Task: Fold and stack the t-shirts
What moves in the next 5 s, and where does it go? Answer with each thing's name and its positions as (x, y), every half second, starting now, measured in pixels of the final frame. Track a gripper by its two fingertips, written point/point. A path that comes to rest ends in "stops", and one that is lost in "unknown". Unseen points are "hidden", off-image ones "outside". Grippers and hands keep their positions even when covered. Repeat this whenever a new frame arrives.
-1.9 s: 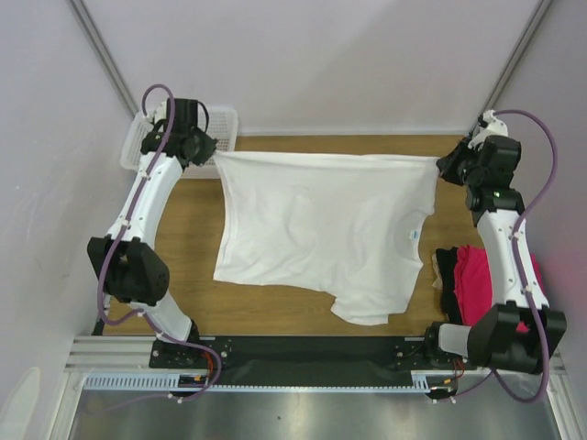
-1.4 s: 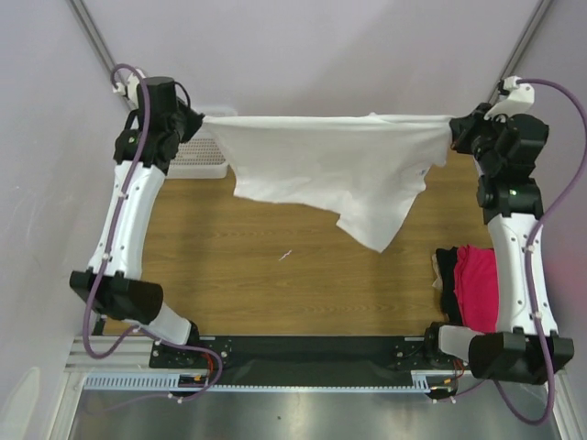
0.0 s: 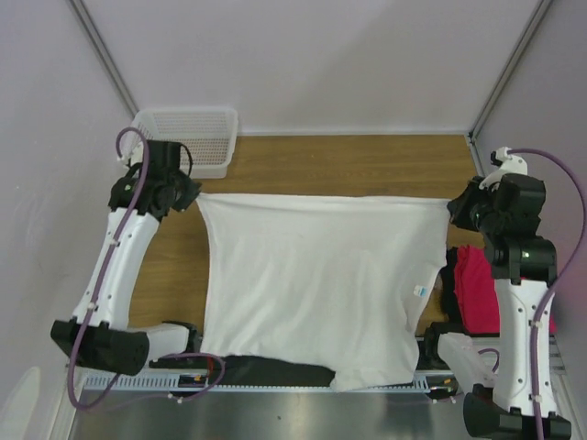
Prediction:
white t-shirt: (321, 283) (327, 260) (333, 236) (334, 232) (334, 234) (335, 236) (335, 239) stops
robot's left gripper: (194, 194)/(194, 194) (221, 193)/(221, 193) (231, 170)/(231, 170) (237, 156)/(237, 156) (237, 166)/(237, 166) (233, 175)/(233, 175) (233, 192)/(233, 192) (235, 200)/(235, 200) (231, 200)/(235, 197) (223, 195)/(242, 186) (253, 183)/(276, 180)
robot's right gripper: (452, 204)/(452, 204) (430, 194)/(430, 194) (423, 161)/(423, 161) (422, 153)/(422, 153) (424, 158)/(424, 158) (424, 173)/(424, 173) (425, 184)/(425, 184) (425, 195)/(425, 195) (421, 202)/(430, 206) (419, 177)/(437, 184) (395, 184)/(411, 190)

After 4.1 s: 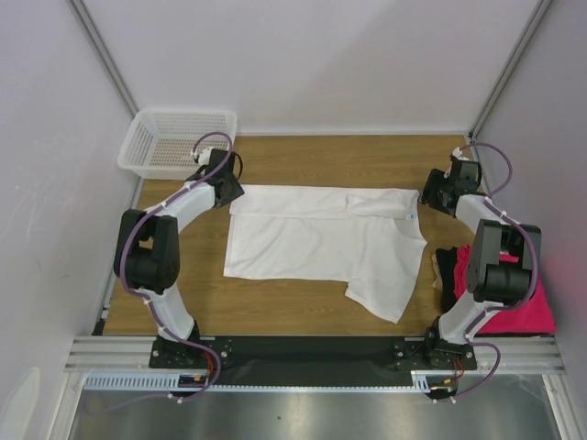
robot's left gripper: (226, 200)/(236, 194) (230, 189)/(251, 182) (261, 185)/(283, 183) (266, 186)/(288, 186) (264, 194)/(286, 193) (264, 195)/(286, 194) (275, 187)/(297, 186) (287, 184)/(312, 184) (312, 184)/(332, 177) (337, 193)/(353, 183) (345, 192)/(358, 180)
robot's right gripper: (419, 198)/(435, 205) (412, 167)/(430, 174) (390, 186)/(406, 192) (391, 196)/(402, 200) (394, 198)/(394, 198) (393, 208)/(393, 208) (390, 206)/(407, 211) (359, 191)/(381, 200) (350, 194)/(368, 200) (356, 206)/(365, 208) (360, 208)/(363, 208)

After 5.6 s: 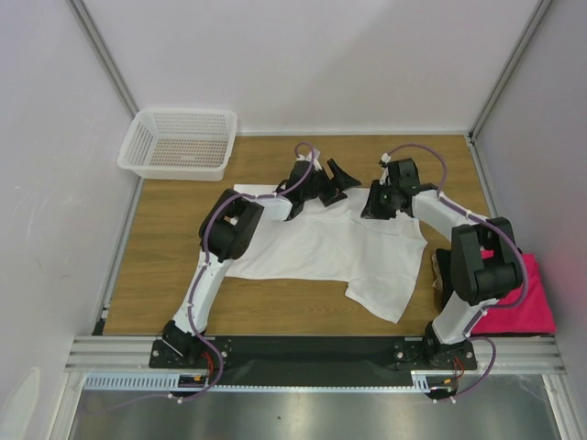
robot's right gripper: (362, 215)/(365, 216) (355, 203)/(376, 205) (348, 205)/(364, 203) (345, 216)/(365, 213) (342, 230)/(355, 228) (345, 237)/(361, 234) (359, 194)/(381, 194) (354, 211)/(374, 208) (351, 213)/(369, 210) (349, 229)/(365, 226) (348, 245)/(365, 244)

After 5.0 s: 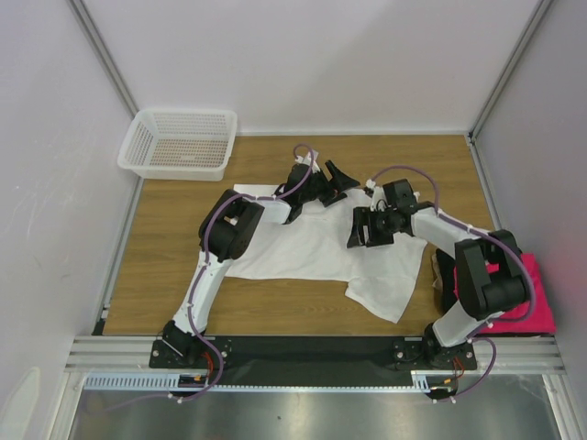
robot's left gripper: (346, 195)/(358, 184) (345, 196)/(357, 185) (339, 189)/(355, 181) (337, 207)/(356, 201) (339, 218)/(360, 212) (337, 225)/(358, 219) (344, 218)/(362, 212) (345, 231)/(358, 227) (343, 232)/(349, 229) (339, 234)/(348, 231) (327, 176)/(343, 171)
robot's right gripper: (348, 245)/(366, 244) (383, 210)/(402, 219) (394, 222)/(406, 230) (403, 186)/(414, 194) (407, 203)/(417, 209) (411, 201)/(413, 202) (414, 199)/(415, 200) (414, 199)/(414, 200) (414, 199)/(414, 199) (408, 197)/(417, 201) (397, 170)/(408, 176)

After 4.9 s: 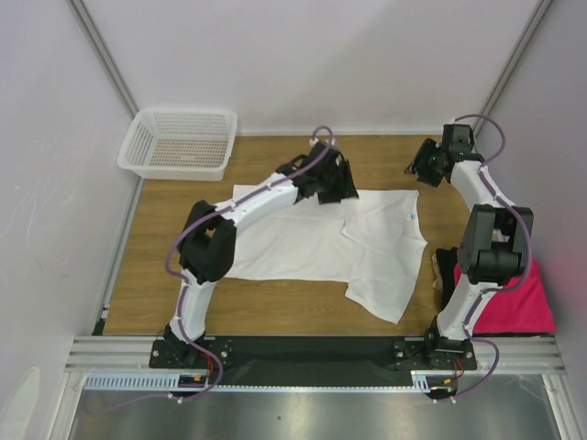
white t-shirt: (332, 243) (332, 243) (332, 243) (332, 243) (334, 243) (335, 244) (337, 241) (341, 227) (347, 210) stops
robot's left gripper: (339, 200)/(356, 196) (290, 183)/(304, 176) (284, 187)/(298, 180) (281, 188)/(294, 181) (276, 192)/(289, 185) (266, 190)/(280, 184) (265, 196)/(278, 190) (268, 184)/(280, 177) (271, 168)/(286, 161) (256, 189)/(271, 182) (256, 216)/(268, 211)
robot's right gripper: (405, 172)/(417, 179) (391, 199)/(400, 205) (400, 216)/(409, 221) (404, 224)/(407, 225) (407, 222)/(414, 226) (400, 194)/(407, 198) (398, 204)/(404, 207) (396, 183)/(402, 186) (398, 169)/(405, 173) (403, 180)/(411, 185) (393, 219)/(400, 222)

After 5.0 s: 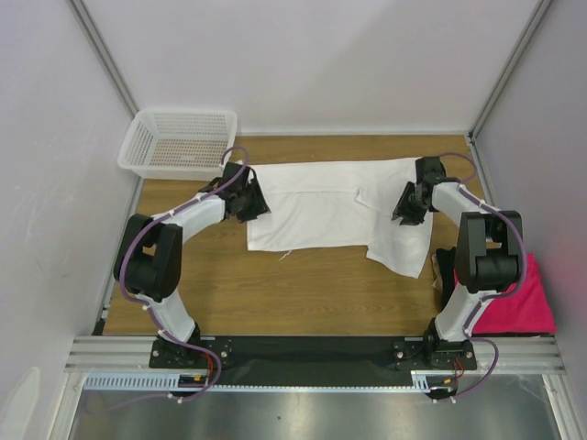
robot's left gripper: (256, 216)/(268, 211) (250, 216)/(261, 210) (249, 217)/(259, 213) (250, 217)/(259, 213) (251, 217)/(257, 214) (250, 217)/(255, 214) (250, 217)/(255, 214) (251, 216)/(254, 215) (250, 217)/(250, 217) stops
robot's right gripper: (393, 219)/(400, 222) (370, 204)/(377, 207) (369, 210)/(375, 213) (368, 214)/(374, 216) stops

